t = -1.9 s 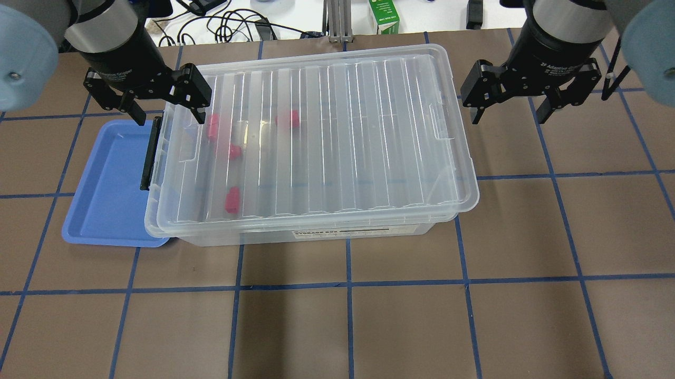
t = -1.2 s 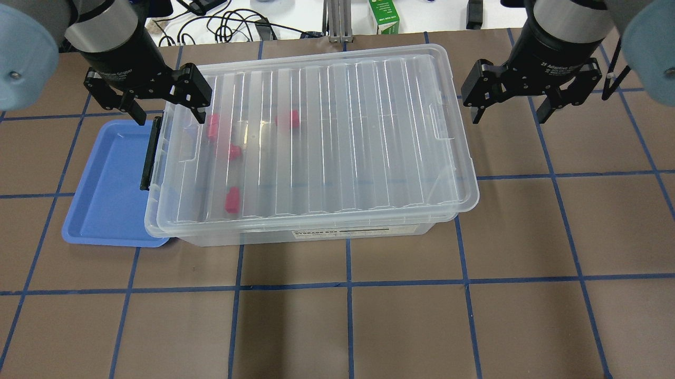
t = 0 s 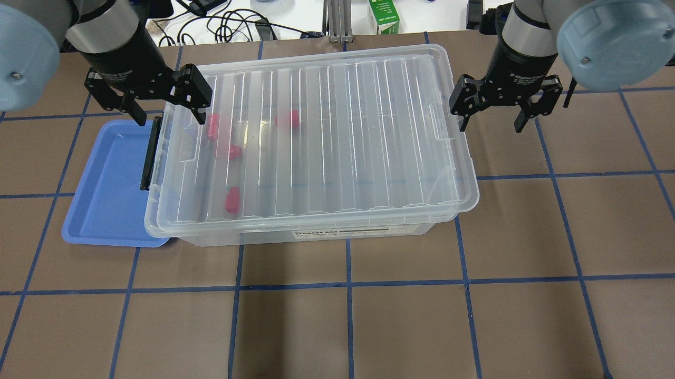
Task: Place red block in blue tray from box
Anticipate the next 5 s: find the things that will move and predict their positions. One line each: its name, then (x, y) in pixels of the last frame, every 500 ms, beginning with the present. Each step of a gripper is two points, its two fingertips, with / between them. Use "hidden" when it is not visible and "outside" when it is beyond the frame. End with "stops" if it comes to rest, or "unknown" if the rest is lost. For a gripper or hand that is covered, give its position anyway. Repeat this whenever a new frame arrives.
clear plastic box lid: (311, 136) (311, 136) (312, 136) (325, 134) (342, 133) (372, 132) (392, 132) (409, 132) (419, 132) stops
robot's left gripper: (147, 120)/(201, 118) (147, 120)/(202, 118) (147, 120)/(202, 118) (147, 119)/(202, 118) (148, 120)/(202, 118) (148, 120)/(202, 118) (148, 120)/(203, 118) (149, 120)/(203, 118) (150, 121)/(203, 119) (169, 136)/(218, 134) (186, 154)/(231, 152)
robot's right gripper: (465, 127)/(516, 128) (454, 121)/(501, 122) (450, 122)/(494, 123) (452, 122)/(496, 123) (477, 115)/(522, 119) (506, 115)/(552, 117) (530, 116)/(577, 116) (549, 117)/(598, 115) (559, 117)/(607, 114) (562, 115)/(611, 112) (557, 106)/(608, 104)

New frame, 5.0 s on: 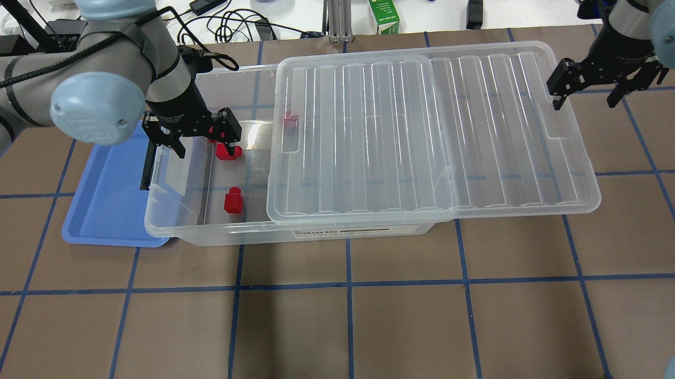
red block: (233, 200) (233, 200) (233, 200) (233, 200) (233, 200) (233, 199) (224, 183) (199, 165) (143, 143) (121, 150) (114, 170)
robot's left gripper: (185, 153)/(230, 151) (202, 178)/(243, 176) (210, 192)/(249, 190) (215, 199)/(252, 198) (218, 201)/(252, 200) (227, 199)/(242, 199) (225, 187)/(239, 186) (204, 161)/(220, 160) (143, 133)/(160, 135) (80, 149)/(94, 151) (97, 170)/(110, 172)
robot's right gripper: (557, 106)/(607, 104) (558, 100)/(611, 97) (562, 98)/(615, 96) (562, 99)/(616, 97) (564, 97)/(619, 95) (567, 94)/(622, 92) (567, 93)/(623, 91) (567, 94)/(622, 92) (567, 96)/(622, 94) (587, 105)/(642, 102) (583, 117)/(634, 112)

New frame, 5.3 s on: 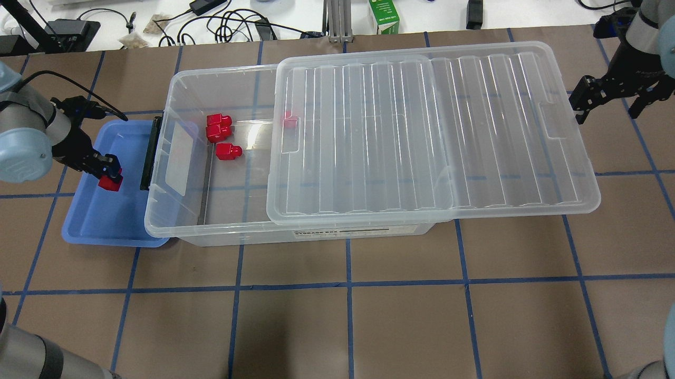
clear plastic box lid: (423, 132) (422, 132) (419, 132) (406, 131) (391, 131) (366, 131) (340, 132) (318, 134) (311, 135) stops
robot's left gripper: (105, 176)/(117, 178) (113, 182)/(126, 184) (95, 171)/(125, 176) (76, 146)/(115, 151) (87, 126)/(132, 133) (134, 121)/(182, 126) (165, 125)/(215, 129) (176, 127)/(226, 130) (169, 121)/(220, 123) (165, 121)/(217, 123) (161, 119)/(214, 120)
robot's right gripper: (581, 120)/(630, 115) (579, 123)/(628, 118) (574, 128)/(622, 124) (566, 126)/(613, 123) (543, 124)/(589, 123) (518, 126)/(565, 126) (490, 127)/(536, 129) (471, 128)/(517, 132) (466, 129)/(511, 133) (470, 115)/(518, 119) (485, 98)/(539, 103)

